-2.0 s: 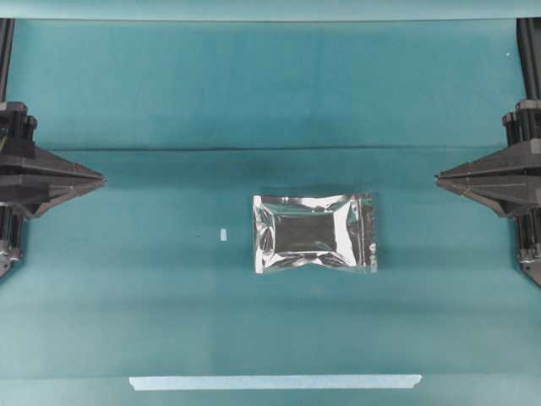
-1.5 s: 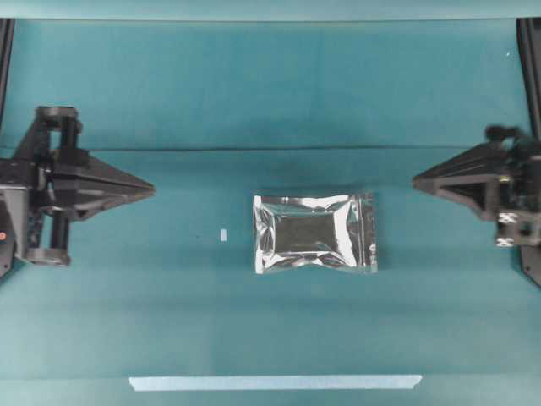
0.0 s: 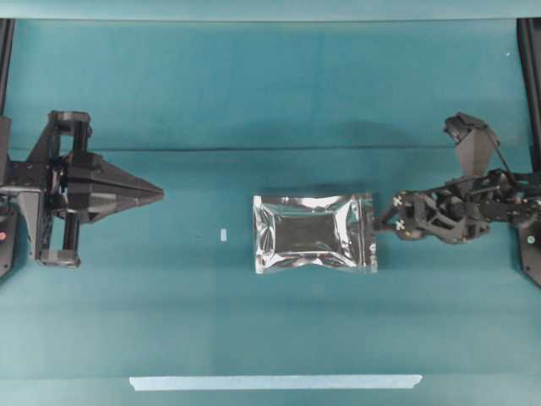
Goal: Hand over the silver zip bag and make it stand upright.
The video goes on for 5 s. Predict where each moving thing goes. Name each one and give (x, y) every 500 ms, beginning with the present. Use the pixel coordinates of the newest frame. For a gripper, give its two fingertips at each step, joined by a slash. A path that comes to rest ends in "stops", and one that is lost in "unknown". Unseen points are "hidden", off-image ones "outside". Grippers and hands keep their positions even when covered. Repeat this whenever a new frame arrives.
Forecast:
silver zip bag: (314, 233) (314, 233) (314, 233) (314, 233) (313, 233) (310, 231) (331, 216) (337, 218) (320, 224) (311, 212) (295, 211)
left gripper: (163, 192)/(163, 196) (160, 186)/(160, 190) (159, 186)/(159, 190) (160, 186)/(160, 190) (160, 186)/(160, 191) (161, 187)/(161, 191) (160, 189)/(160, 194) (162, 183)/(162, 188) (164, 179)/(164, 183) (168, 164)/(171, 209) (169, 172)/(172, 212)
right gripper: (375, 225)/(372, 228) (357, 225)/(354, 228) (351, 224)/(347, 227) (347, 225)/(344, 228) (345, 225)/(343, 228) (343, 222)/(341, 226) (342, 201)/(342, 206) (343, 206)/(345, 210) (330, 211)/(331, 216) (318, 205)/(318, 209) (301, 204)/(301, 208)

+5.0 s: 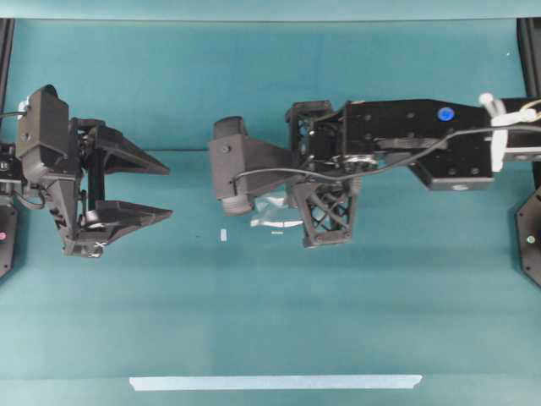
silver zip bag: (295, 211) (287, 213) stops
left gripper: (169, 172)/(172, 212) (169, 173)/(172, 213) (169, 174)/(172, 215) (172, 177)/(175, 217) (188, 183)/(190, 225) (220, 194)/(222, 239) (247, 196)/(251, 239) (271, 199)/(275, 240) (279, 207)/(283, 235) (279, 211)/(282, 229) (280, 211)/(283, 229)
right gripper: (301, 204)/(301, 208) (292, 206)/(292, 210) (289, 209)/(289, 213) (288, 210)/(288, 214) (288, 210)/(288, 214) (288, 211)/(288, 215) (288, 211)/(288, 215) (288, 211)/(288, 215) (288, 211)/(288, 215) (287, 211)/(287, 215) (284, 199)/(284, 231)

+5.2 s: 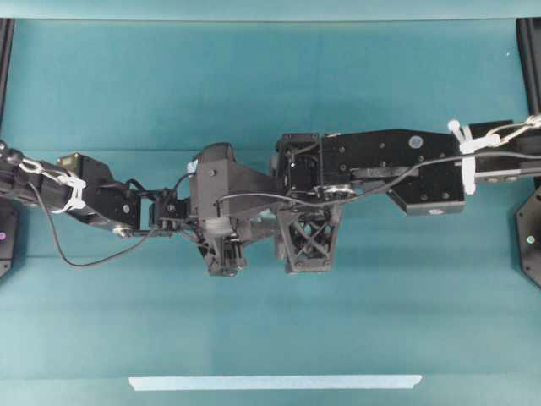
right gripper: (282, 194)/(282, 239) (289, 188)/(289, 235) (296, 182)/(296, 232) (314, 178)/(312, 227) (333, 174)/(329, 223) (340, 173)/(335, 222) (339, 174)/(335, 222) (338, 175)/(333, 222) stops

